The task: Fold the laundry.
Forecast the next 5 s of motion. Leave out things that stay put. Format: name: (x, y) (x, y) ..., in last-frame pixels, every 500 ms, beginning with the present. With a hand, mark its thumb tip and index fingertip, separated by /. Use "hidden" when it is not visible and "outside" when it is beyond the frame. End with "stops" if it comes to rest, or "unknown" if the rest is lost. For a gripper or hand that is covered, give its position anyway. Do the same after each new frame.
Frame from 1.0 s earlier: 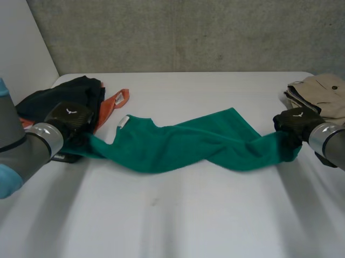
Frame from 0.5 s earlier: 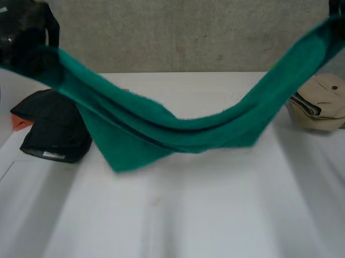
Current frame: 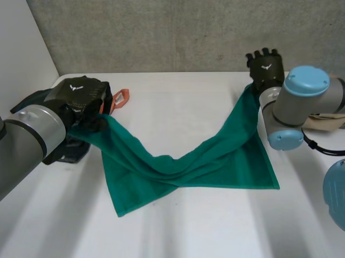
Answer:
green towel: (181, 159) (172, 132) (183, 136) (176, 137) (169, 128) (168, 127) (175, 133) (193, 150) (188, 54) (183, 106) (182, 126)
left robot hand: (103, 125)/(107, 114) (108, 55)/(109, 42) (104, 68)/(104, 57) (97, 76)/(98, 64) (109, 52)/(109, 39) (111, 50)/(111, 37) (105, 73)/(106, 61) (93, 121)/(95, 113) outside (102, 148)/(100, 134) (91, 149)/(96, 130)
right robot hand: (254, 90)/(250, 56) (303, 141)/(303, 132) (305, 82)/(307, 62) (287, 84)/(293, 40) (251, 174)/(243, 138) (243, 187)/(236, 155) (259, 169)/(252, 149) (295, 152)/(279, 138) outside (271, 149)/(265, 134) (274, 147)/(267, 132)

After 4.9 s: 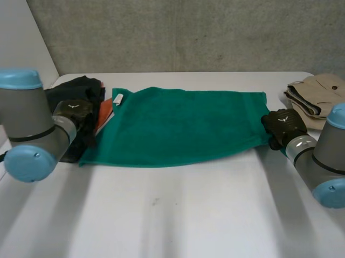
green towel: (182, 126) (182, 126) (184, 124) (185, 105) (186, 86) (189, 92) (196, 142) (198, 135) (196, 117) (199, 126) (207, 149)
left robot hand: (93, 145)/(95, 128) (80, 166)/(98, 140) (88, 152)/(100, 140) (85, 122)/(94, 111) (82, 92)/(88, 83) (80, 100)/(88, 89) (87, 157)/(102, 142) (94, 114)/(104, 104) (91, 109)/(100, 99) (83, 141)/(96, 126) (88, 162)/(103, 144)
right robot hand: (274, 147)/(267, 132) (274, 148)/(267, 132) (278, 146)/(270, 130) (281, 120)/(274, 105) (285, 95)/(279, 80) (292, 101)/(283, 86) (300, 156)/(285, 140) (296, 130)/(283, 115) (298, 117)/(287, 104) (314, 136)/(300, 123) (320, 154)/(304, 140)

